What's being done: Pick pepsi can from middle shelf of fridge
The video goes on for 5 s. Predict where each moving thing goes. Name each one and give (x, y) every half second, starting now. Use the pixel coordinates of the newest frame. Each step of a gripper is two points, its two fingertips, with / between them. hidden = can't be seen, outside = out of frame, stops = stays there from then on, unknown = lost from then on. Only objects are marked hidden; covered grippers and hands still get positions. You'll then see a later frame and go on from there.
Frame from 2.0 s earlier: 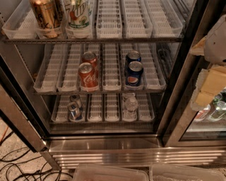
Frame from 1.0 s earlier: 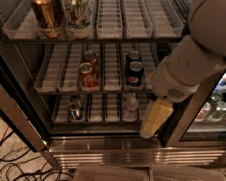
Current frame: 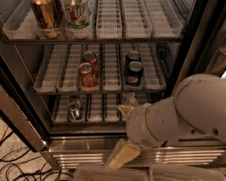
robot gripper: (110, 167)/(118, 107) (93, 170)/(108, 109) (77, 173)/(98, 111) (73, 174)/(94, 110) (70, 175)/(98, 113) (68, 174)/(106, 115) (81, 161)/(122, 110) (98, 147)/(141, 106) (105, 141)/(149, 103) (109, 135)/(152, 100) (114, 126)/(158, 95)

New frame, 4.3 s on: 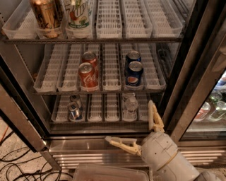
robot gripper: (107, 138)/(150, 102) (112, 129)/(156, 97) (118, 121)/(162, 92) (115, 116)/(157, 89) (112, 111)/(153, 87) (114, 103)/(154, 82) (116, 96)/(156, 76) (118, 91)/(157, 73) (119, 91)/(157, 73) (120, 89)/(156, 74) (125, 84)/(150, 74)

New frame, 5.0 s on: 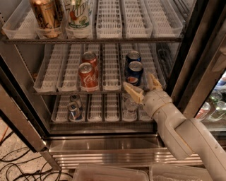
robot gripper: (125, 84)/(150, 74) (124, 85)/(151, 74) (130, 81)/(145, 75) (128, 82)/(147, 74) (126, 82)/(147, 73) (125, 80)/(146, 71) (125, 74)/(146, 66) (125, 70)/(146, 62) (125, 70)/(144, 62) stops

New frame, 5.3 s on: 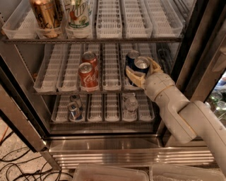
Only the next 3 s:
blue Pepsi can: (139, 71) (137, 71) (132, 76) (127, 85) (122, 92) (120, 95) (119, 99)
robot gripper: (127, 67)/(147, 58) (124, 68)/(144, 56) (119, 76)/(137, 60) (113, 87)/(128, 67) (107, 93)/(121, 73) (106, 98)/(119, 75) (106, 102)/(118, 78)

